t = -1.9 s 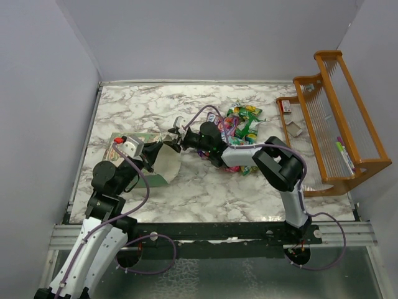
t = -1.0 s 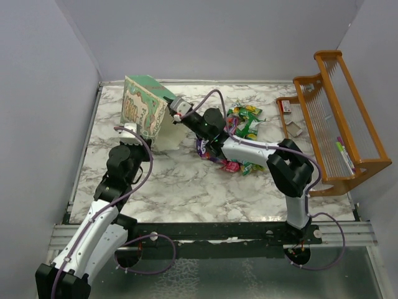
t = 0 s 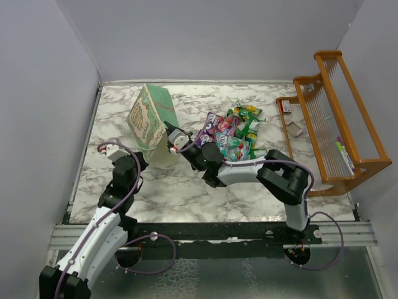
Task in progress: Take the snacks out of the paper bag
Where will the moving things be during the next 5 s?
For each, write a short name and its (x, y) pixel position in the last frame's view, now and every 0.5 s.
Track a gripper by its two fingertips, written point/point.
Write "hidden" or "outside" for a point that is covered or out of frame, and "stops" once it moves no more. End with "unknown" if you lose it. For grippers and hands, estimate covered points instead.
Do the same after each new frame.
green printed paper bag: (152, 125) (157, 119) (154, 126) (146, 139) (147, 138) (148, 139) (149, 139) (149, 139) (148, 141) (146, 141) (152, 141)
robot's left gripper: (140, 152)/(140, 152) (138, 146)/(138, 146) (138, 145)/(138, 145) (137, 135)/(137, 135) (142, 139)/(142, 139) (146, 139)/(146, 139) (150, 139)/(150, 139) (151, 140)/(151, 140) (158, 143)/(158, 143) (166, 144)/(166, 144) (157, 139)/(157, 139)
robot's right gripper: (163, 123)/(163, 122) (165, 116)/(166, 116) (168, 121)/(169, 120) (165, 142)/(178, 131) (176, 178)/(179, 159) (151, 170)/(152, 158) (148, 164)/(153, 155) (147, 166)/(146, 155) (140, 163)/(136, 152) (132, 153)/(130, 142) (140, 145)/(139, 142)

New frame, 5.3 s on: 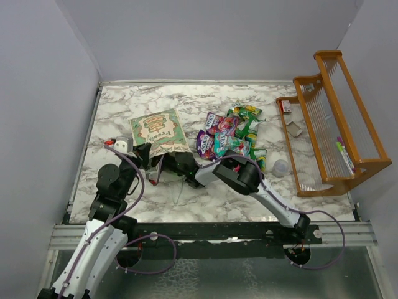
green printed paper bag: (159, 143) (159, 143) (160, 141) (160, 139) (151, 138) (147, 139) (138, 144) (138, 146) (150, 143) stops
robot's left gripper: (150, 142)/(150, 142) (149, 141)/(149, 141) (157, 141)/(157, 141) (162, 141)/(162, 141) (163, 142)/(163, 142) (164, 143)/(164, 143) (169, 144)/(169, 144) (159, 143)/(159, 143) (152, 144)/(152, 144) (154, 142)/(154, 142) (158, 138)/(158, 138)
robot's right gripper: (147, 148)/(147, 146) (154, 158)/(154, 156) (155, 159)/(156, 149) (165, 159)/(165, 150) (159, 148)/(160, 134) (157, 145)/(157, 134) (143, 137)/(142, 130) (152, 139)/(152, 138) (165, 145)/(165, 144) (166, 166)/(168, 158) (155, 157)/(163, 150)

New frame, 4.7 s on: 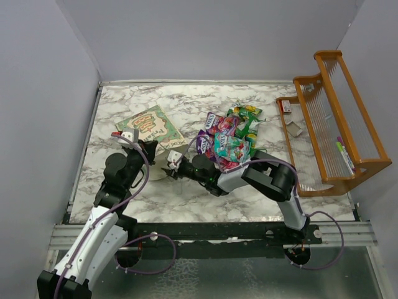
green printed paper bag: (151, 142) (150, 140) (147, 140) (146, 143) (148, 146) (148, 149) (147, 148) (144, 151) (140, 157) (140, 168) (148, 180)
robot's left gripper: (156, 140)/(156, 140) (158, 138)/(158, 138) (164, 138)/(164, 138) (160, 136)/(160, 136) (157, 136)/(157, 136) (162, 145)/(162, 145) (166, 149)/(166, 149) (169, 150)/(169, 150) (174, 147)/(174, 147) (181, 143)/(181, 143) (179, 135)/(179, 135)
robot's right gripper: (162, 167)/(166, 157) (154, 155)/(161, 151) (149, 146)/(157, 145) (157, 166)/(165, 156) (157, 162)/(157, 154) (154, 156)/(153, 148) (155, 158)/(152, 147) (153, 156)/(149, 144) (150, 160)/(145, 147) (141, 165)/(137, 152) (146, 171)/(142, 159)

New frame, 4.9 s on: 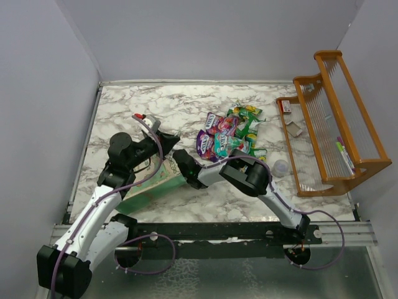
green printed paper bag: (148, 179) (149, 181) (139, 171) (131, 166) (130, 164) (130, 164) (131, 162) (133, 159) (142, 157) (149, 140) (153, 149)
robot's left gripper: (179, 136)/(179, 136) (179, 136)/(179, 136) (169, 132)/(169, 132) (162, 132)/(162, 132) (159, 135)/(159, 135) (159, 135)/(159, 135) (159, 132)/(159, 132) (152, 126)/(152, 126) (160, 104)/(160, 104) (173, 95)/(173, 95) (158, 127)/(158, 127)
robot's right gripper: (145, 170)/(141, 158) (143, 170)/(141, 167) (153, 142)/(153, 142) (171, 138)/(172, 136) (178, 163)/(182, 142) (176, 166)/(175, 150) (175, 166)/(174, 154) (177, 156)/(177, 154) (188, 152)/(188, 151) (186, 155)/(187, 153) (171, 187)/(172, 177)

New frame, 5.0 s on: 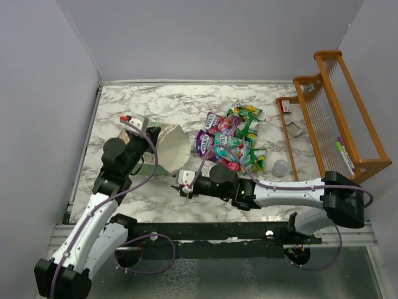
green printed paper bag: (154, 149) (138, 146) (137, 153) (136, 152) (134, 147) (132, 148) (132, 149) (130, 150) (122, 158) (122, 161) (135, 159)
robot's left gripper: (159, 126)/(159, 126) (142, 129)/(142, 129) (135, 133)/(135, 133) (139, 137)/(139, 137) (137, 144)/(137, 144) (136, 143)/(136, 143) (140, 145)/(140, 145) (144, 145)/(144, 145) (146, 146)/(146, 146) (153, 142)/(153, 142) (175, 121)/(175, 121)
robot's right gripper: (172, 183)/(173, 175) (172, 174)/(185, 152) (174, 155)/(186, 140) (162, 137)/(166, 129) (166, 130)/(168, 127) (175, 141)/(186, 132) (154, 173)/(162, 161) (137, 165)/(145, 156) (130, 167)/(140, 156) (134, 171)/(143, 159) (147, 162)/(158, 152)

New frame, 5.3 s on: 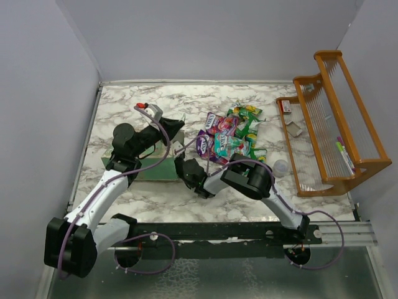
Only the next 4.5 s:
green printed paper bag: (143, 158) (137, 157) (133, 158) (132, 160) (132, 164) (136, 167) (137, 164) (136, 156) (137, 149) (148, 141)
blue snack packet: hidden hidden hidden hidden hidden hidden hidden hidden (167, 164) (208, 136)
robot's left gripper: (184, 121)/(184, 121) (158, 145)/(158, 145) (160, 146)/(160, 146) (170, 138)/(170, 138) (174, 138)/(174, 138) (173, 141)/(173, 141) (159, 145)/(159, 145) (153, 142)/(153, 142) (151, 136)/(151, 136) (154, 115)/(154, 115)
robot's right gripper: (154, 159)/(166, 149) (151, 166)/(164, 153) (134, 177)/(142, 159) (125, 178)/(134, 159) (126, 170)/(137, 156) (134, 171)/(140, 163) (145, 167)/(148, 163) (152, 167)/(155, 163) (170, 172)/(173, 168) (221, 128)/(227, 126)

